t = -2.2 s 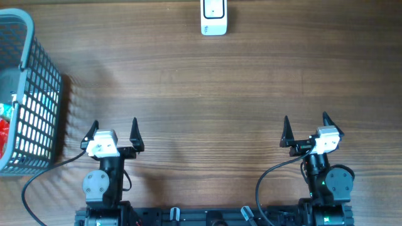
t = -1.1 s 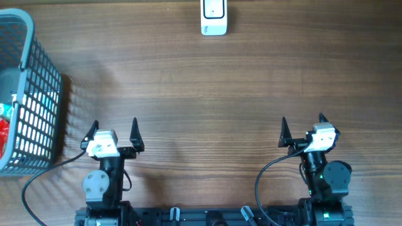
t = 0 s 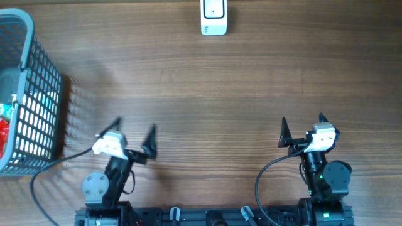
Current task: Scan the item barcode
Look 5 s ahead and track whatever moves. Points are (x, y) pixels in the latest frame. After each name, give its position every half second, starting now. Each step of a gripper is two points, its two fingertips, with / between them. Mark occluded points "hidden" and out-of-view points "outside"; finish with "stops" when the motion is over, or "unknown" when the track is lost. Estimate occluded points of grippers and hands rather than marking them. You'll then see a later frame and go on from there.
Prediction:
robot's left gripper: (119, 118)/(151, 123) (146, 131)/(172, 171) (107, 51)/(145, 63) outside outside outside outside/(9, 109) outside/(17, 119) outside/(5, 125) outside/(8, 130) outside

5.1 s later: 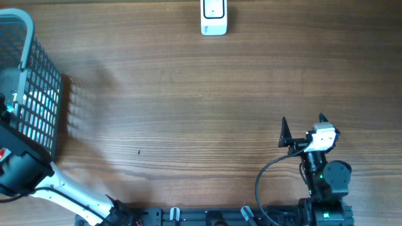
red snack packet: (3, 137) hidden (148, 75) (167, 89) (180, 99) stops
robot's left gripper: outside outside (59, 20)/(59, 20) (175, 80)/(175, 80) (66, 26)/(102, 7) outside outside/(9, 105) (8, 142)/(30, 117) (16, 142)/(30, 125) (28, 136)/(28, 136) outside

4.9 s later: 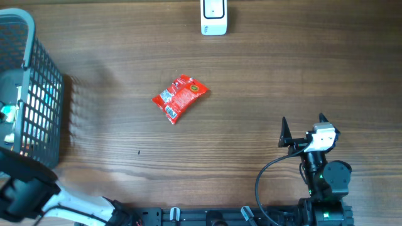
white pouch with blue trim: (31, 111) (31, 111) (31, 111) (32, 107) (33, 105) (32, 97) (31, 61) (85, 58) (191, 94) (208, 105) (214, 117)
robot's left gripper: (7, 119)/(7, 119) outside/(1, 94) (12, 150)/(32, 124) (17, 140)/(32, 119) (27, 121)/(28, 119) (7, 109)/(7, 108) outside (74, 58)/(74, 58) (179, 95)/(179, 95) (155, 81)/(172, 69) (24, 43)/(60, 16)

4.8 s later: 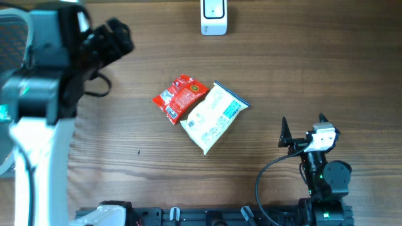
small orange packet: hidden (21, 154) (21, 154) hidden hidden hidden hidden hidden hidden (203, 110) (203, 110)
robot's left gripper: (94, 47)/(125, 30) outside outside outside/(13, 121) (13, 158)/(27, 132) (25, 153)/(25, 152) outside (66, 39)/(67, 38) (183, 91)/(188, 90) (139, 59)/(171, 49) outside

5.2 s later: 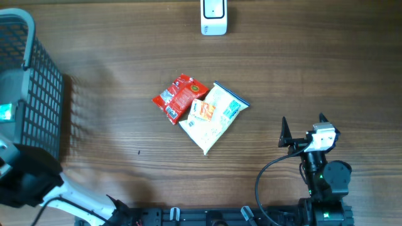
small teal tissue pack: (5, 112) (5, 112) (5, 112) hidden hidden (128, 46) (158, 70) (197, 100) stops
robot's left gripper: outside outside/(7, 99) (1, 127)/(14, 101) (8, 113)/(9, 111) outside (87, 40)/(88, 39) (183, 103)/(210, 99) (132, 88)/(165, 74) (95, 135)/(134, 118) (107, 131)/(137, 110) (118, 132)/(147, 116)
robot's right gripper: (284, 118)/(318, 114) (284, 118)/(318, 114) (284, 118)/(318, 114) (284, 118)/(318, 114) (284, 118)/(318, 114) (284, 118)/(318, 114) (284, 118)/(318, 114) (284, 118)/(318, 114) (284, 118)/(318, 114) (284, 116)/(318, 111) (276, 136)/(286, 113)

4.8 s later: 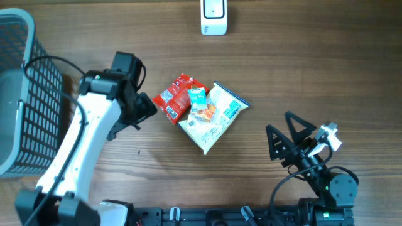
small teal tissue pack: (197, 100) (197, 100) (197, 100) (197, 100) (197, 100) (197, 100) (197, 99) (197, 99) (228, 71) (219, 60) (210, 114)
robot's left gripper: (116, 132)/(146, 115) (119, 129)/(148, 112) (96, 133)/(116, 107) stops
robot's right gripper: (269, 125)/(286, 113) (266, 109)/(287, 94) (208, 87)/(229, 86) (198, 97)/(219, 98) (198, 92)/(213, 96) (199, 98)/(210, 102) (203, 100)/(204, 100) (203, 97)/(203, 97) (234, 71)/(234, 71) (227, 61)/(227, 61) (216, 114)/(216, 115)

